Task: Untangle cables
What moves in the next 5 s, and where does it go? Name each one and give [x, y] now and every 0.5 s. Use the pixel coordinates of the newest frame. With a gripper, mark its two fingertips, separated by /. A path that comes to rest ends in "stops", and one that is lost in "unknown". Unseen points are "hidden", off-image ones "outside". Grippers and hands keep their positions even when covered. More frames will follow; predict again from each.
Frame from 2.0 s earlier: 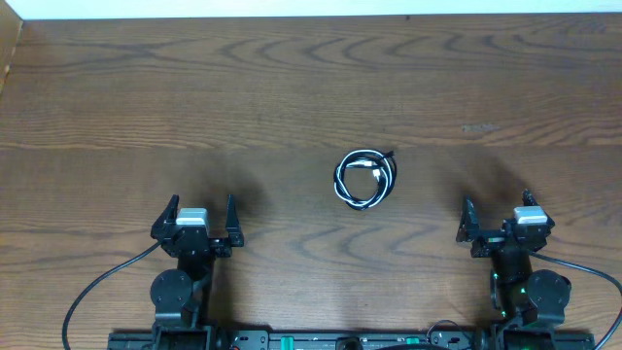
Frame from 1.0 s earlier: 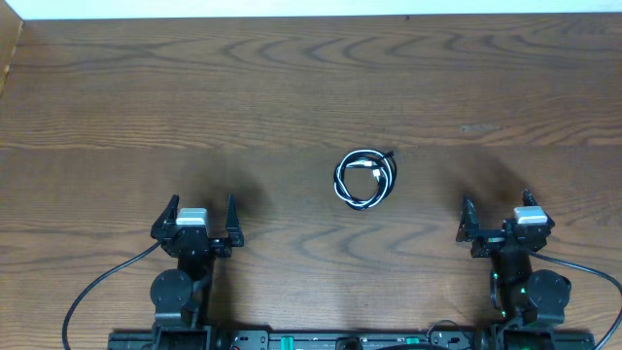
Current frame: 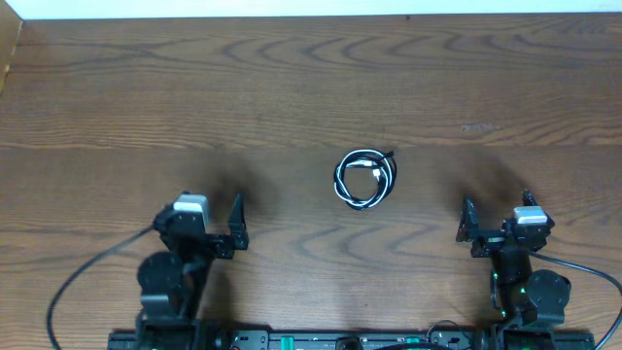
white cable: [364, 178] [364, 178] [364, 178] [364, 178] [364, 178] [364, 178] [364, 178] [364, 177] [364, 174] [360, 166] [356, 158]
black cable: [366, 180] [366, 180] [366, 180] [366, 180] [366, 180] [366, 180] [366, 180] [366, 179] [365, 176] [359, 167] [352, 158]
robot's left gripper: [189, 192]/[240, 197] [202, 148]/[253, 155] [253, 139]/[300, 151] [273, 137]/[319, 151] [330, 147]/[360, 164] [359, 153]/[375, 169] [354, 146]/[370, 161] [353, 147]/[365, 159] [356, 148]/[363, 155] [353, 155]/[354, 156] [351, 116]/[353, 116]
robot's right gripper: [466, 196]/[520, 193] [465, 196]/[518, 194] [453, 197]/[501, 189] [455, 158]/[505, 151] [450, 169]/[494, 161] [450, 176]/[489, 170] [450, 178]/[488, 173] [450, 179]/[488, 173] [449, 182]/[488, 177] [450, 170]/[490, 166] [446, 154]/[479, 160]

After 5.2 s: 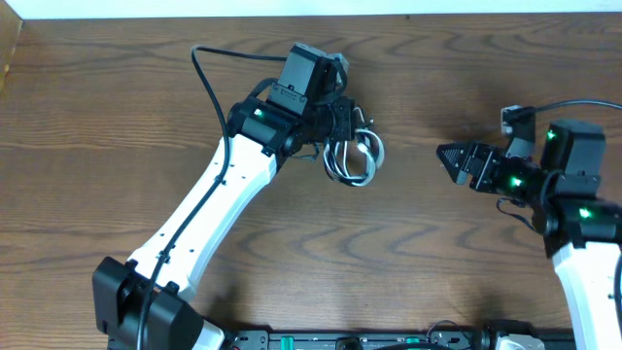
white cable: [355, 155] [339, 154] [347, 166] [365, 166] [384, 165] [391, 164] [391, 175] [419, 180] [407, 166] stops
black cable: [350, 155] [335, 157] [336, 171] [359, 172] [381, 173] [393, 170] [409, 173] [441, 180] [425, 169] stops
robot's left gripper: [352, 119]/[354, 119] [353, 118]/[355, 117] [354, 117]/[355, 116] [387, 111]/[389, 111] [390, 124]/[391, 124] [389, 125]/[390, 125] [305, 145]/[307, 145] [284, 130]/[286, 130] [361, 160]/[380, 168] [382, 174]/[397, 185] [350, 167]/[371, 173]
robot's right gripper: [439, 149]/[466, 156] [411, 148]/[430, 149] [376, 156]/[392, 150] [375, 153]/[394, 154] [387, 157]/[405, 160] [399, 159]/[402, 159] [418, 165]/[418, 165] [449, 172]/[449, 172] [437, 156]/[437, 156] stops

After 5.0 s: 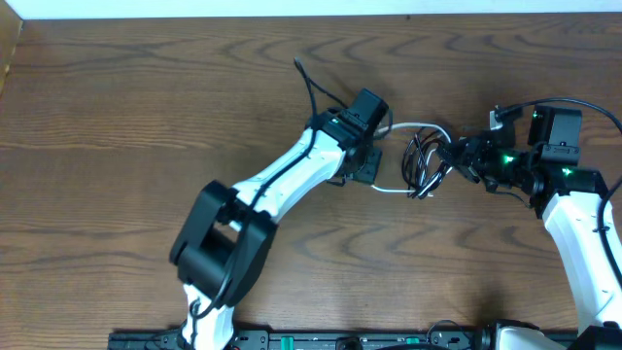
white cable: [406, 161] [403, 149] [408, 156] [402, 176] [401, 191] [417, 184] [423, 184] [425, 174] stops
black cable: [425, 165] [430, 178] [424, 176] [419, 181] [418, 184] [428, 182] [428, 181] [424, 170] stops
robot's left gripper: [350, 167]/[371, 173] [273, 138]/[296, 139] [316, 150]/[337, 154] [282, 116]/[311, 121] [259, 122]/[301, 125] [314, 148]/[351, 160] [354, 156]/[387, 172] [388, 167]/[412, 189] [397, 173]/[416, 190] [409, 187]/[417, 194] [414, 187]/[415, 188]
robot's right gripper: [439, 151]/[439, 151] [444, 165]/[444, 165] [433, 167]/[433, 167] [424, 181]/[424, 181] [427, 180]/[427, 180] [444, 169]/[444, 169] [445, 164]/[445, 164] [442, 154]/[442, 154] stops

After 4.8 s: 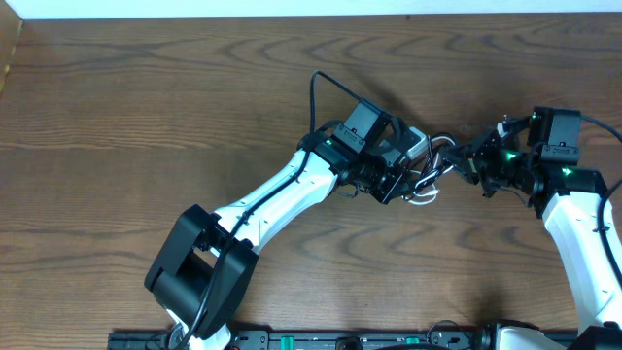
white cable: [426, 175] [425, 173] [408, 182] [391, 191] [376, 198] [370, 194] [371, 191] [430, 213] [443, 212] stops
black cable: [425, 167] [422, 167] [405, 174] [389, 181] [375, 187] [371, 187] [375, 186] [428, 203] [441, 204] stops
robot's left gripper: [413, 188]/[414, 189] [411, 182]/[412, 183] [389, 164]/[390, 165] [394, 172]/[395, 172] [390, 172]/[391, 172] [387, 173]/[389, 173] [354, 160]/[355, 160] [307, 151]/[322, 152] [354, 153]/[373, 160] [403, 181]/[422, 185] [425, 193]/[445, 190]
robot's right gripper: [442, 154]/[442, 154] [439, 150]/[444, 160] [436, 156]/[454, 170] [409, 163]/[424, 171] [399, 165]/[412, 172] [381, 175]/[389, 180] [403, 183]/[403, 183] [456, 187]/[456, 187] stops

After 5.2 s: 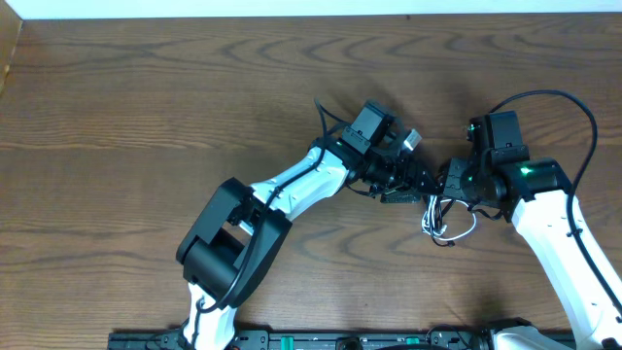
white cable: [443, 212] [442, 210] [433, 191] [411, 160] [381, 154] [343, 154] [354, 173] [364, 169] [359, 162] [353, 171] [348, 178]
black cable: [441, 204] [440, 202] [438, 186] [429, 158] [404, 156] [365, 176] [383, 184] [392, 179] [390, 168] [384, 173] [379, 177]
robot's left gripper: [423, 199]/[442, 193] [437, 208]/[448, 205] [420, 176]/[421, 176] [409, 127]/[410, 127] [362, 112]/[363, 113] [364, 129]/[365, 130] [376, 136]/[378, 136] [387, 134]/[388, 133] [387, 134]/[388, 133] [388, 135]/[389, 134] [362, 154]/[363, 154]
robot's right gripper: [455, 183]/[455, 183] [455, 182]/[455, 182] [475, 192]/[475, 192] [497, 193]/[497, 193] [503, 189]/[503, 189] [465, 161]/[494, 168] [401, 153]/[416, 140] [382, 127]/[386, 124] [366, 130]/[376, 123] [380, 129]/[380, 129] [387, 138]/[398, 137]

